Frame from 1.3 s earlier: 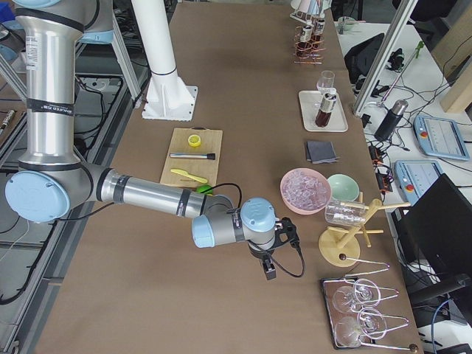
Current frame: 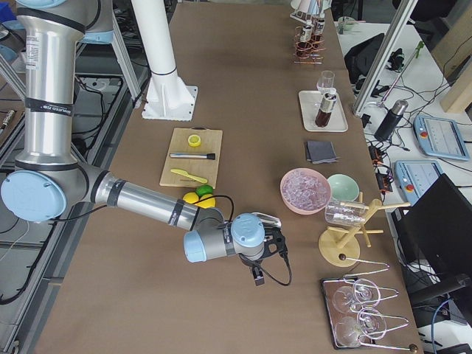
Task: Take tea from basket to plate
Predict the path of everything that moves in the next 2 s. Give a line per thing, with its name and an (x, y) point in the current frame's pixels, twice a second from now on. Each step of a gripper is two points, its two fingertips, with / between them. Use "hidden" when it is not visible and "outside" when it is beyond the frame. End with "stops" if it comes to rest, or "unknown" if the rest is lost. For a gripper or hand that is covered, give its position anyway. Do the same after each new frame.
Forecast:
robot's right gripper: (251, 252)/(258, 277) (264, 235)/(269, 261) (265, 225)/(269, 251) stops

